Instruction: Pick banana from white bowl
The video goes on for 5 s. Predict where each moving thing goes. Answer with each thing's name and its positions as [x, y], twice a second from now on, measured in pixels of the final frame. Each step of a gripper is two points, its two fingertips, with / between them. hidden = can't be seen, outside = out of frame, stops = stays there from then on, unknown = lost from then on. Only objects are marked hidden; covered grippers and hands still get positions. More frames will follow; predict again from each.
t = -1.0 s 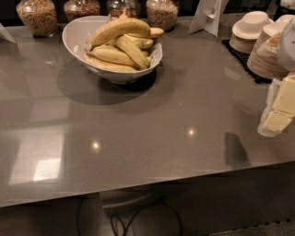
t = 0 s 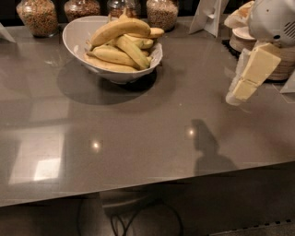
robot gripper: [233, 101]/[226, 23] [212, 85]/[204, 11] [199, 76]/[192, 5] [193, 70]/[185, 2] [180, 56]/[172, 0] [165, 50]/[155, 0] [154, 48]/[143, 0] [145, 48]/[134, 1] [134, 44]/[126, 5] [129, 40]/[123, 9] [127, 41]/[122, 9]

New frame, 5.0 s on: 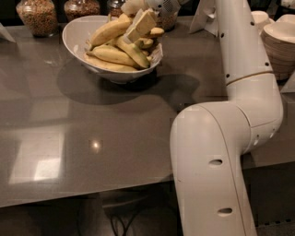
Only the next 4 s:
large yellow banana: [120, 30] [120, 30] [121, 30] [122, 30] [123, 29] [134, 23] [151, 23] [170, 23] [187, 20]
robot gripper: [127, 41]/[122, 9] [125, 43]/[121, 14] [124, 41]/[122, 16] [124, 38]/[124, 18] [124, 34]/[126, 19] [136, 29]/[137, 14] [153, 29]/[154, 14] [174, 32]/[174, 14] [194, 31]/[195, 9]

